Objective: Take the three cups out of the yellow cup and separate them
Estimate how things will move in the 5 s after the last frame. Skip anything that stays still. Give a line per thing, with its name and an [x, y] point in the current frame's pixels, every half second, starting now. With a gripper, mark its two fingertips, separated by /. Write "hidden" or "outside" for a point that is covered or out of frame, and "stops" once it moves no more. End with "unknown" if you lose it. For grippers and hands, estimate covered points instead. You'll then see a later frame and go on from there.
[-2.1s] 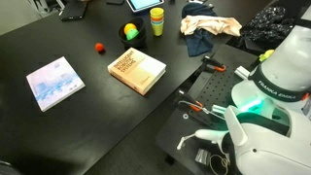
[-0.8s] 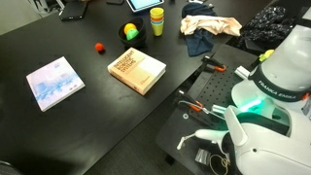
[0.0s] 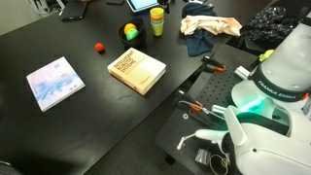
gripper: [184, 1]/[168, 12] [182, 4]/[166, 13] [179, 2]/[164, 8] [170, 5]/[156, 9] [170, 1]/[155, 6] [166, 4]/[152, 8] [166, 7]/[151, 11] [164, 8]/[150, 13] [162, 11]/[147, 15] [164, 9]/[149, 14] [167, 10]/[152, 15]

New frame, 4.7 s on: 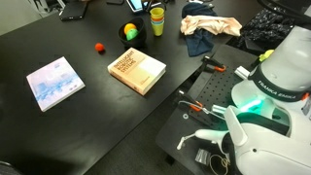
yellow cup: [157, 17] [159, 17] [163, 16] [165, 16] [163, 15] [160, 9] [154, 9] [153, 17] [157, 27] [162, 33] [163, 37]
orange cup: [157, 20] [159, 20] [163, 20] [165, 20] [164, 20] [160, 14] [155, 14] [154, 23] [158, 32] [162, 37] [163, 41]
blue cup: [157, 24] [159, 24] [163, 24] [166, 24] [164, 26] stops
yellow cup: [158, 27] [159, 27] [163, 27] [166, 28] [164, 30] stops
gripper: [165, 9]/[151, 14] [166, 11]/[153, 15] [162, 15]/[158, 16] [160, 17]/[159, 17] [158, 15]/[157, 15] [155, 8]/[154, 8] [147, 3]/[146, 3] [144, 15]/[143, 16] [151, 27]/[150, 28] [155, 33]/[154, 34] [157, 37]/[156, 38]

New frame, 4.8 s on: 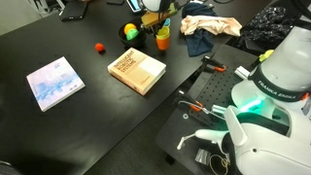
yellow cup: [163, 36] [163, 38] [163, 39] [163, 39] [163, 39] [162, 39] [162, 36] [164, 25] [171, 20] [183, 28] [184, 32]
gripper: [156, 36]/[155, 37] [158, 39]/[155, 40] [161, 35]/[150, 39] [162, 34]/[149, 39] [158, 37]/[153, 39] [156, 38]/[155, 38] [156, 34]/[155, 35] [157, 22]/[156, 23] [164, 15]/[164, 15] [177, 25]/[176, 25] [178, 30]/[177, 30]

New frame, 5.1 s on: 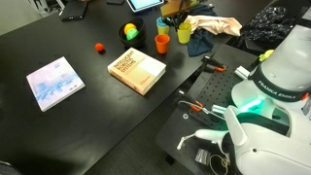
yellow cup: [184, 33] [182, 36] [181, 39] stops
gripper: [178, 30]/[177, 30] [178, 32]/[178, 32] [175, 35]/[175, 35] [175, 32]/[166, 32] [171, 23]/[156, 26] [170, 20]/[156, 25] [167, 22]/[154, 27] [164, 19]/[152, 25] [162, 22]/[153, 27] [158, 23]/[156, 24] [158, 22]/[158, 23]

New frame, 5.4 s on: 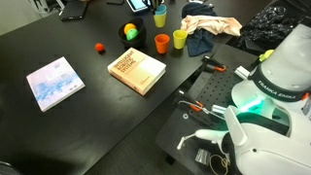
blue cup: [160, 14] [157, 21] [157, 26] [158, 27] [159, 26] [159, 25] [158, 16] [164, 6] [172, 9] [175, 16] [175, 23]
yellow cup: [160, 18] [157, 25] [157, 30] stops
gripper: [155, 13]/[155, 14] [152, 22]/[151, 22] [153, 26]/[152, 26] [156, 25]/[152, 27] [157, 24]/[152, 26] [155, 24]/[154, 24] [154, 13]/[153, 14] [159, 1]/[159, 2] [168, 6]/[167, 7] [171, 15]/[170, 16] [172, 22]/[171, 22]

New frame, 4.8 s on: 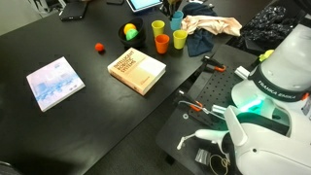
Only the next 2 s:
blue cup: [176, 20] [173, 29] [169, 32] [167, 34] [167, 34]
gripper: [172, 19]/[171, 20] [174, 24]/[171, 26] [177, 21]/[167, 26] [178, 20]/[165, 27] [176, 18]/[162, 25]

